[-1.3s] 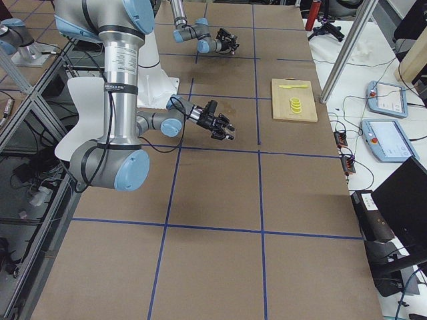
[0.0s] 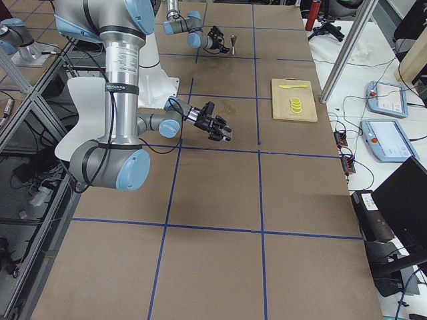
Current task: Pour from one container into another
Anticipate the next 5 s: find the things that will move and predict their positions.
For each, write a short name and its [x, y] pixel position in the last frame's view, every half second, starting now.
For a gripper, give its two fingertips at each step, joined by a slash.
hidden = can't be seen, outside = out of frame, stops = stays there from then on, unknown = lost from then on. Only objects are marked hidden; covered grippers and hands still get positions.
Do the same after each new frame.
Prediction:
small clear glass cup: [227, 134] [225, 138] [224, 143] [222, 147] [221, 149] [220, 152] stops
robot's left gripper: [220, 42]/[227, 50] [216, 42]/[222, 50] [215, 39]/[222, 48] [217, 38]/[223, 46] [218, 36]/[224, 45] [219, 35]/[225, 44] stops
robot's right gripper: [232, 133]/[230, 140] [229, 138]/[227, 145] [229, 142]/[227, 149] [228, 145]/[226, 152] [228, 147]/[226, 154] [227, 145]/[223, 157] [226, 144]/[222, 156] [224, 147]/[220, 160] [220, 144]/[216, 157] [212, 143]/[208, 156] [200, 132]/[197, 146]

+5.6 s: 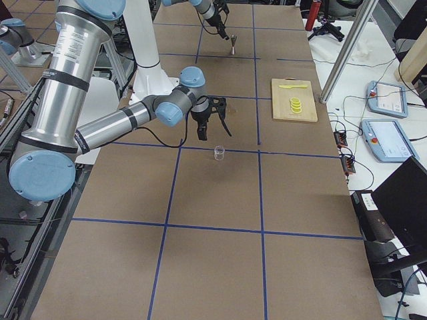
robot's left gripper: [223, 30]/[226, 40] [235, 21]/[236, 32] [256, 5]/[252, 15] outside outside outside outside outside outside stops
robot's right gripper: [206, 123]/[205, 140] [217, 132]/[220, 150] [236, 145]/[244, 163] [242, 162]/[250, 182] [238, 174]/[245, 195] [237, 178]/[241, 200] [235, 186]/[237, 208] [232, 193]/[234, 216] [230, 196]/[231, 219] [223, 201]/[223, 225] [221, 213]/[222, 238]

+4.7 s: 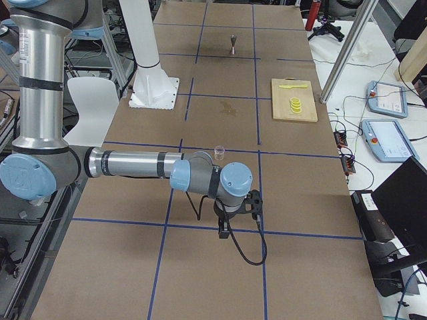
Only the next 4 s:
robot's right gripper: [221, 207]/[221, 231] [224, 213]/[224, 238] [229, 213]/[227, 237] [230, 212]/[228, 237] [235, 210]/[233, 235] [235, 210]/[234, 235] [234, 208]/[232, 233] [231, 206]/[228, 231] [230, 207]/[227, 231]

